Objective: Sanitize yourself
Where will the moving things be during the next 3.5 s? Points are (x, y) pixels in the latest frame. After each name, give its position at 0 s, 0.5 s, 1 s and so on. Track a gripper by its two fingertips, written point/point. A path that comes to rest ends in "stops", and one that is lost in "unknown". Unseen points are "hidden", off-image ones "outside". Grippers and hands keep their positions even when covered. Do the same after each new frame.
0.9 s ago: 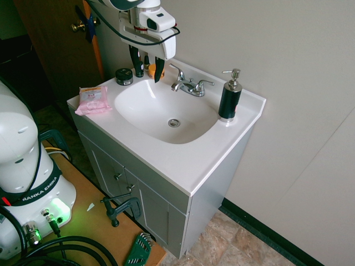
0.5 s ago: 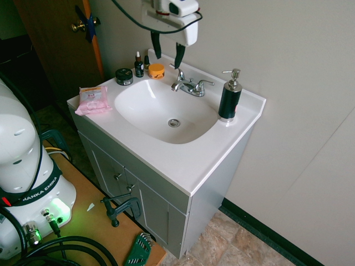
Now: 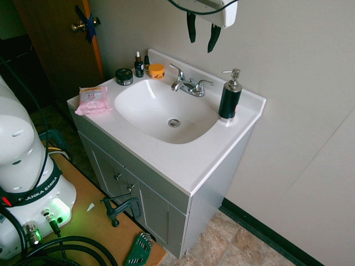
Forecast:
gripper: (214, 50)/(197, 41) (228, 53)/(219, 47) (236, 64)/(233, 61) (235, 66)/(235, 66) (237, 70)/(237, 70) (240, 51)/(240, 51) (211, 43)/(211, 43) (185, 53)/(181, 51)

